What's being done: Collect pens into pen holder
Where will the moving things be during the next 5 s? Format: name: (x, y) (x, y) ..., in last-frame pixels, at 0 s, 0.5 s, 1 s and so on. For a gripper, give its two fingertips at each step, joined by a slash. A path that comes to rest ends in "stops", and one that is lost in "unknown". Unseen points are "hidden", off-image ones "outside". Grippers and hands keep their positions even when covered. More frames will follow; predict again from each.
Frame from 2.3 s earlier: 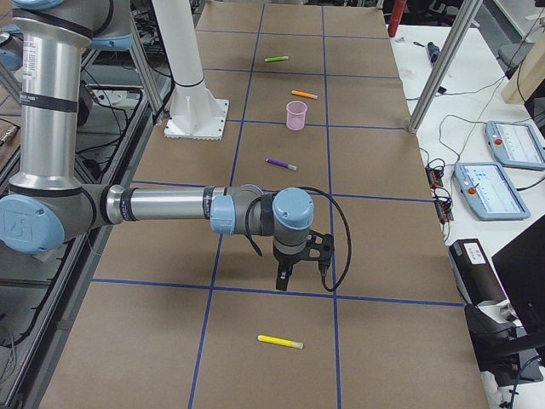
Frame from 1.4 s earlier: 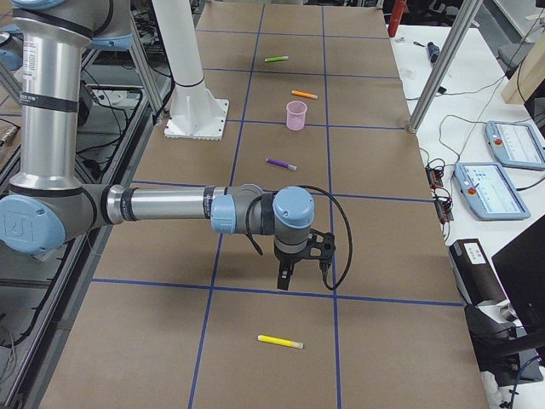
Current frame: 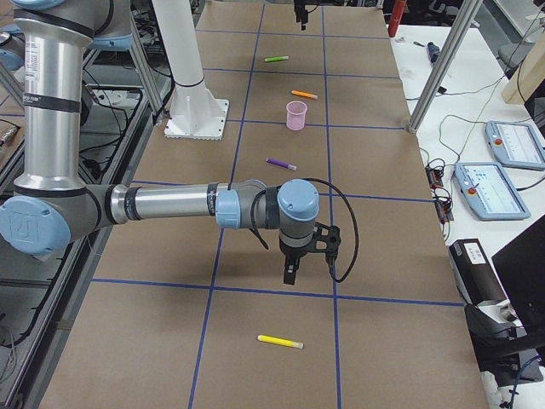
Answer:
robot's left gripper: (298, 25)/(302, 32) (285, 41)/(290, 49) (279, 50)/(283, 59) (279, 54)/(282, 62) (280, 56)/(282, 62) stops

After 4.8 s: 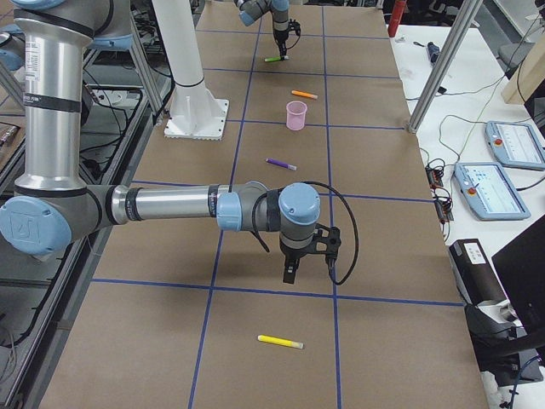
green pen: (277, 59) (277, 57) (289, 49) (304, 41) (320, 40) (331, 45) (333, 47) (335, 50) stops
robot's left gripper: (281, 59)/(282, 62) (281, 59)/(282, 61) (291, 49)/(291, 51) (312, 43)/(311, 44) (327, 39)/(326, 40) (338, 43)/(337, 44) (342, 50)/(341, 51) stops
robot's right gripper: (296, 248)/(290, 277) (298, 246)/(293, 276) (300, 246)/(295, 275) (299, 247)/(294, 276) (298, 253)/(293, 282) (298, 282)/(294, 313) (292, 311)/(288, 342) (290, 327)/(286, 356) (294, 326)/(290, 358) (291, 325)/(287, 356) (289, 327)/(285, 356)

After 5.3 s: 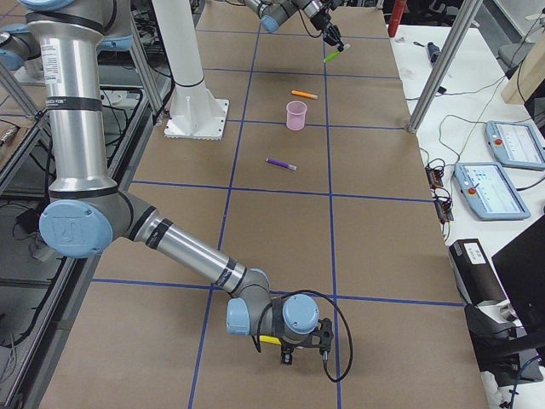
green pen: (336, 53) (336, 53) (336, 53) (336, 53) (336, 54) (336, 55) (334, 57) (321, 71) (309, 84) (303, 94) (302, 101)
yellow pen: (280, 342) (280, 342) (280, 342) (280, 343) (280, 345) (297, 324) (319, 297) (334, 269) (349, 241) (355, 227) (354, 224)
robot's left gripper: (343, 51)/(342, 53) (343, 51)/(342, 53) (343, 51)/(342, 53) (343, 52)/(342, 53) (343, 52)/(342, 53) (343, 52)/(342, 53) (340, 55)/(340, 57) (327, 69)/(326, 70) (314, 82)/(313, 83) (307, 92)/(306, 93) (307, 98)/(306, 99)
robot's right gripper: (288, 329)/(284, 356) (287, 333)/(284, 353) (285, 336)/(283, 353) (285, 338)/(283, 352) (284, 341)/(283, 350) (293, 335)/(292, 341) (324, 293)/(324, 298) (347, 252)/(347, 258) (358, 231)/(358, 237) (359, 225)/(359, 230) (358, 222)/(359, 227)

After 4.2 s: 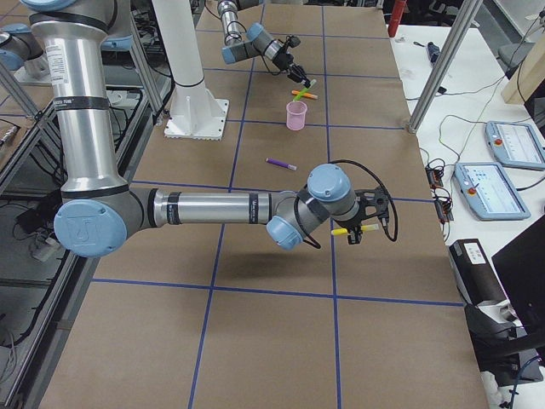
green pen: (304, 90) (302, 97) (301, 103) (299, 109) (298, 112) (298, 112) hidden hidden hidden hidden hidden
yellow pen: (355, 229) (355, 226) (356, 219) (360, 207) (366, 190) (371, 163) (366, 147) (355, 137) (344, 126) (339, 122) (338, 122)
robot's left gripper: (311, 88)/(310, 89) (306, 94)/(305, 95) (307, 99)/(306, 100) (308, 94)/(302, 100) (313, 87)/(307, 91) (322, 83)/(318, 89) (322, 76)/(320, 82) (318, 81)/(316, 89) (317, 86)/(315, 94) (316, 88)/(313, 97) (311, 93)/(308, 101)
robot's right gripper: (359, 227)/(359, 232) (358, 224)/(359, 229) (358, 220)/(359, 226) (362, 214)/(363, 220) (370, 183)/(372, 188) (375, 159)/(377, 164) (371, 139)/(374, 143) (357, 126)/(360, 130) (345, 119)/(348, 122) (342, 116)/(345, 120) (341, 116)/(344, 120)

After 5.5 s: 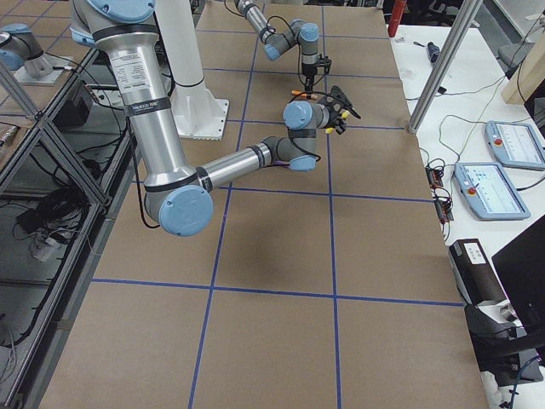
yellow pen: (337, 122) (337, 121) (337, 121) (338, 120) (338, 118) (334, 109) (316, 95) (302, 87) (303, 92) (301, 103) (298, 113)
orange pen: (304, 95) (304, 95) (304, 95) (304, 95) (305, 91) (309, 83) (314, 78) (318, 73) (318, 73) (320, 71) (322, 67)
robot's left gripper: (310, 95)/(308, 101) (309, 96)/(308, 101) (309, 96)/(307, 101) (309, 97)/(308, 100) (309, 96)/(308, 98) (316, 84)/(315, 86) (323, 77)/(322, 78) (323, 76)/(323, 78) (323, 76)/(322, 78) (323, 76)/(322, 78) (327, 70)/(326, 71)
robot's right gripper: (341, 117)/(344, 120) (341, 116)/(344, 119) (341, 115)/(344, 118) (341, 115)/(344, 118) (342, 114)/(344, 118) (340, 102)/(342, 105) (317, 81)/(319, 84) (303, 83)/(305, 85) (304, 90)/(306, 92) (303, 93)/(307, 97) (299, 86)/(311, 99)

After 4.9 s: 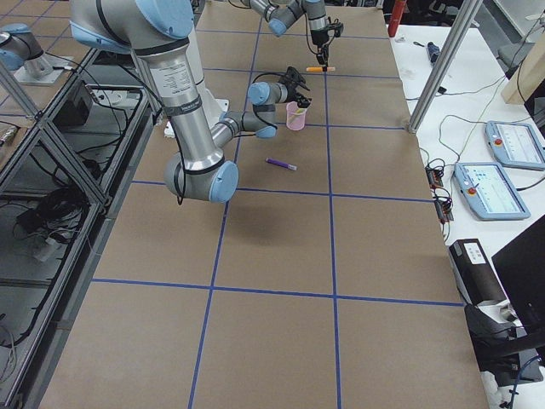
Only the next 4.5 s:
orange pen: (321, 69) (329, 56) (327, 58) (325, 60) hidden hidden hidden hidden hidden hidden
robot's left gripper: (326, 72)/(325, 73) (334, 58)/(333, 59) (332, 59)/(331, 60) (322, 67)/(321, 68) (318, 83)/(317, 83) (314, 91)/(313, 91) (312, 97)/(311, 97) (313, 94)/(306, 96) (314, 87)/(305, 88) (326, 74)/(321, 77)
robot's right gripper: (298, 86)/(310, 100) (304, 83)/(312, 99) (313, 100)/(314, 119) (314, 119)/(312, 137) (313, 127)/(309, 144) (313, 129)/(308, 146) (313, 129)/(308, 146) (313, 131)/(308, 147) (310, 135)/(305, 152) (302, 142)/(296, 157)

